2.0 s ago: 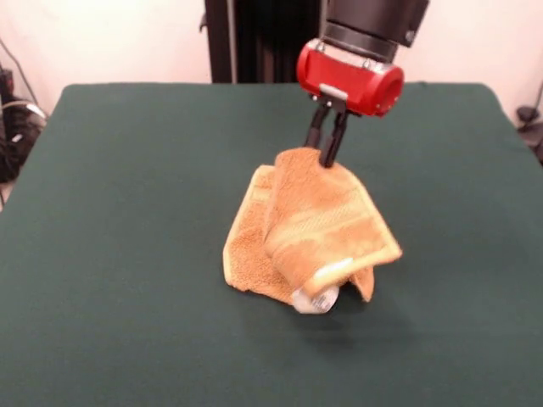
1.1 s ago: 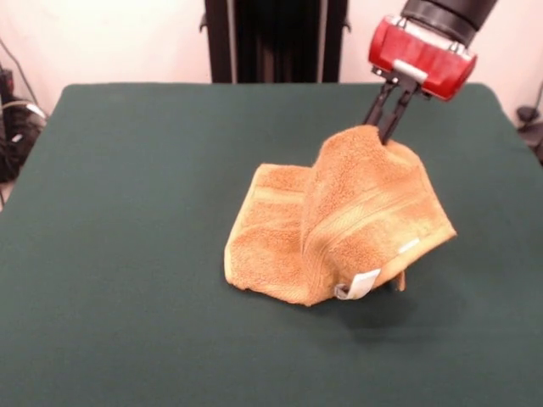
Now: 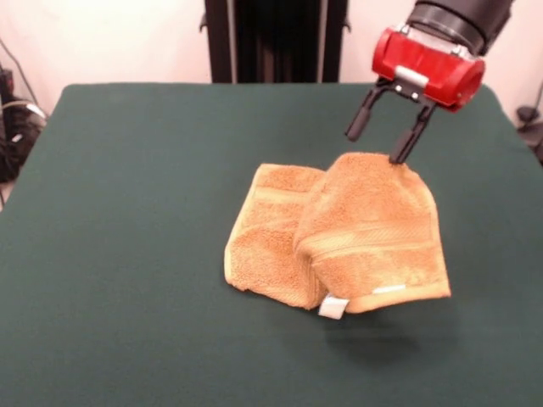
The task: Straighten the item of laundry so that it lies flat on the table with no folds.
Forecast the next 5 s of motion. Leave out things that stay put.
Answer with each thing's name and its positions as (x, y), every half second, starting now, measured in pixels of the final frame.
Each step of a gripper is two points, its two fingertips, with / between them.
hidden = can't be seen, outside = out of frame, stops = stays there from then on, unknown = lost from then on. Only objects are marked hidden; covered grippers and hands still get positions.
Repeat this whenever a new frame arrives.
orange towel: (341, 237) (343, 237) (343, 237) (343, 237) (343, 237) (343, 237) (348, 247) (351, 255) (351, 255) (350, 259) (354, 257)
gripper: (388, 156)/(359, 140) (409, 153)/(379, 137) (404, 117)/(377, 97) (402, 75)/(373, 56) (320, 124)/(294, 108) (289, 159)/(267, 139) (336, 166)/(314, 146) (315, 175)/(297, 153) (278, 173)/(261, 151) (257, 207)/(241, 186) (256, 210)/(243, 191)

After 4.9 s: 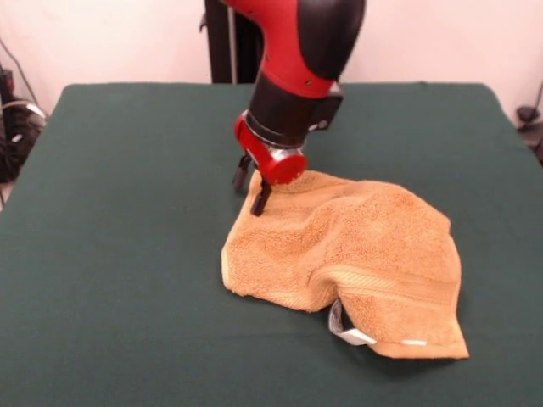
orange towel: (350, 259) (366, 252) (369, 250) (369, 250) (369, 250) (369, 250) (369, 250) (369, 250) (368, 251) (361, 250) (358, 250)
gripper: (253, 211)/(240, 191) (289, 195)/(274, 176) (321, 128)/(305, 106) (301, 156)/(285, 134) (316, 159)/(298, 138) (325, 137)/(306, 116) (310, 158)/(292, 136) (311, 182)/(294, 161) (307, 187)/(290, 165) (300, 188)/(284, 165) (239, 184)/(224, 161)

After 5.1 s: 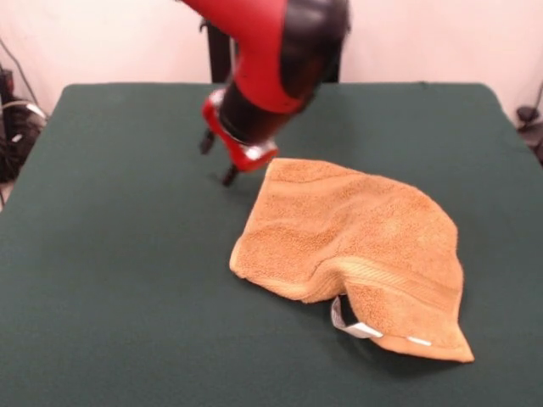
orange towel: (357, 249) (357, 249) (357, 249) (357, 249) (357, 248) (356, 246) (347, 243) (332, 233) (315, 221) (305, 216) (289, 208)
gripper: (217, 178)/(202, 154) (183, 139)/(170, 116) (238, 142)/(223, 121) (284, 168)/(265, 150) (324, 180)/(302, 163) (324, 178)/(304, 160) (305, 183)/(285, 165) (268, 176)/(250, 156) (239, 172)/(223, 151) (233, 171)/(217, 150) (213, 164)/(197, 143)

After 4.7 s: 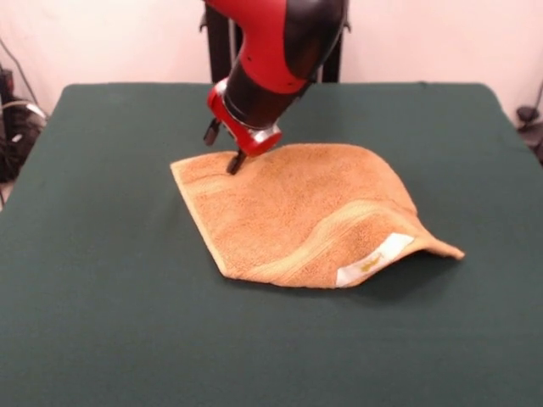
orange towel: (303, 215) (280, 204) (261, 194) (248, 189) (236, 184) (231, 181) (231, 181) (231, 181) (231, 181) (231, 181) (238, 178)
gripper: (227, 168)/(211, 147) (198, 160)/(183, 139) (177, 157)/(162, 135) (163, 155)/(148, 133) (149, 147)/(133, 126) (127, 132)/(112, 111) (141, 126)/(128, 106) (183, 139)/(169, 121) (224, 161)/(209, 144) (268, 143)/(251, 126) (276, 160)/(259, 142)

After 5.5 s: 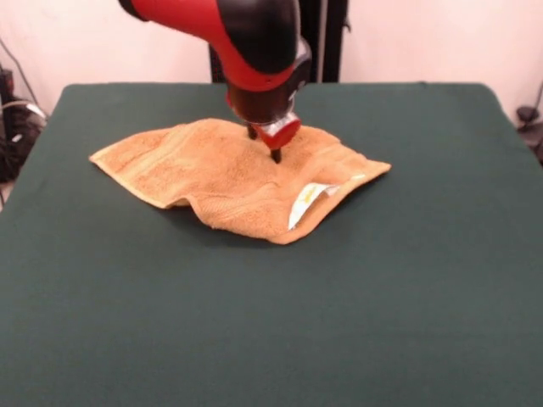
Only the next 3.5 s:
orange towel: (238, 175) (229, 167) stops
gripper: (275, 160)/(259, 142) (242, 115)/(227, 96) (183, 85)/(172, 64) (179, 81)/(167, 60) (212, 74)/(193, 52) (206, 60)/(181, 36) (168, 48)/(143, 21) (164, 87)/(137, 59)

